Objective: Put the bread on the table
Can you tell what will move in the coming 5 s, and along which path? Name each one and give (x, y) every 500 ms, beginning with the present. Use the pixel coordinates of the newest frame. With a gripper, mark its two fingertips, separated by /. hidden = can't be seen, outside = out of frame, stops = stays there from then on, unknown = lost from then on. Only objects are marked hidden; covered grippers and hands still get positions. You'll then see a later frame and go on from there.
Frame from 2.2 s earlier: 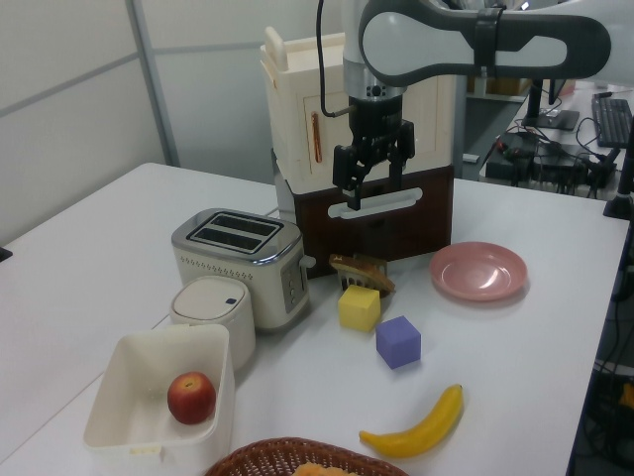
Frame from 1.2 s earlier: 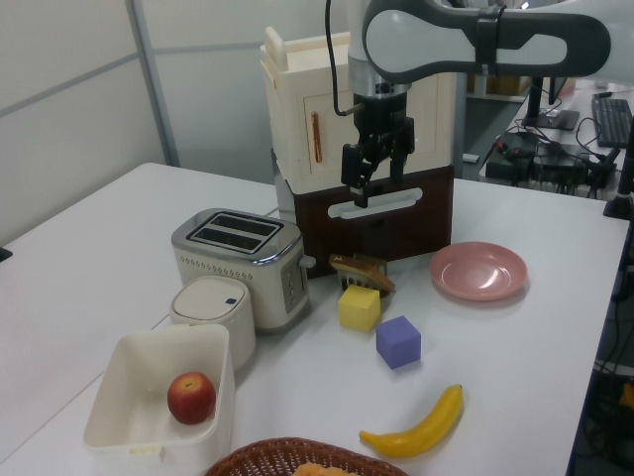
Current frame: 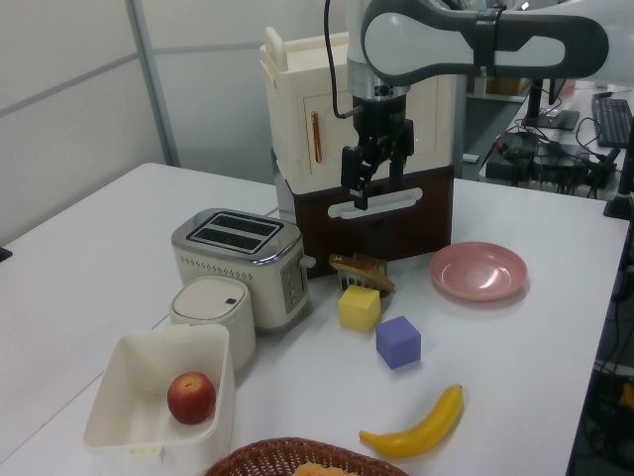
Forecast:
gripper: (396, 186)/(363, 208) (396, 186)/(363, 209) (397, 190)/(364, 212) (386, 218)/(356, 243) (344, 277)/(314, 309) (314, 375)/(281, 422) (322, 428)/(279, 474) (341, 443)/outside (316, 466)/outside outside outside

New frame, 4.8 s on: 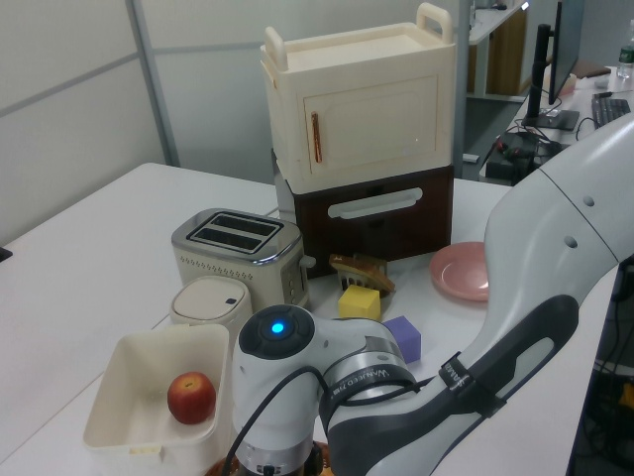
golden bread roll: hidden hidden hidden hidden (248, 474) (250, 393) (282, 328) (326, 339) (323, 399) (306, 428) (307, 426)
gripper: outside outside outside outside (250, 473)/outside (250, 375)/(245, 378) (286, 310)/(281, 312) (334, 304)/(330, 306) (350, 292)/(315, 314) (355, 228)/(310, 250) (391, 170)/(350, 187)

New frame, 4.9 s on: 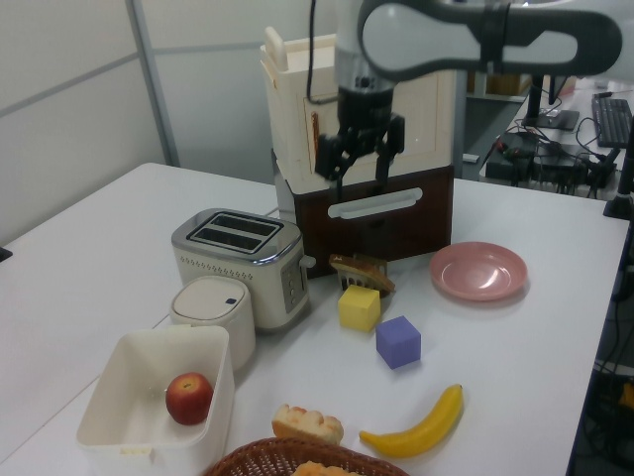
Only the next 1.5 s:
gripper: (382, 180)/(339, 197) (406, 163)/(369, 181) (408, 168)/(370, 187) (403, 177)/(366, 197)

